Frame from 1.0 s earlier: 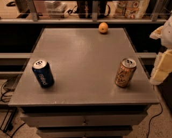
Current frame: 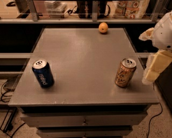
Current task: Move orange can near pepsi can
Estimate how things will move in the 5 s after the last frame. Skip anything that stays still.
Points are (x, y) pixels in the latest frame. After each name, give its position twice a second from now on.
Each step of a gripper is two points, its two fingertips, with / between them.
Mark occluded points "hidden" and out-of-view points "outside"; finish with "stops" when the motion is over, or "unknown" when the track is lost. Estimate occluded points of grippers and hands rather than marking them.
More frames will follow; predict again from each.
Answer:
orange LaCroix can: (126, 73) (126, 73) (126, 73) (126, 73) (125, 72) (123, 71) (122, 71) (121, 71) (117, 71) (113, 70) (113, 72)
robot gripper: (146, 82)/(140, 38) (139, 84)/(133, 41) (133, 86)/(129, 45) (129, 85)/(127, 50) (124, 79)/(123, 60) (122, 77)/(121, 60) (121, 77)/(120, 60) (120, 77)/(119, 60) (116, 77)/(116, 59) (111, 78)/(109, 57) (106, 82)/(102, 55)

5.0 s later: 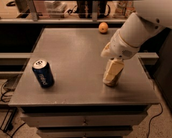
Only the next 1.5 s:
orange LaCroix can: (113, 72) (114, 71) (119, 70) (142, 115)
robot gripper: (106, 82)/(102, 55) (101, 72)/(100, 62) (102, 67)/(101, 63) (99, 64)/(98, 60)

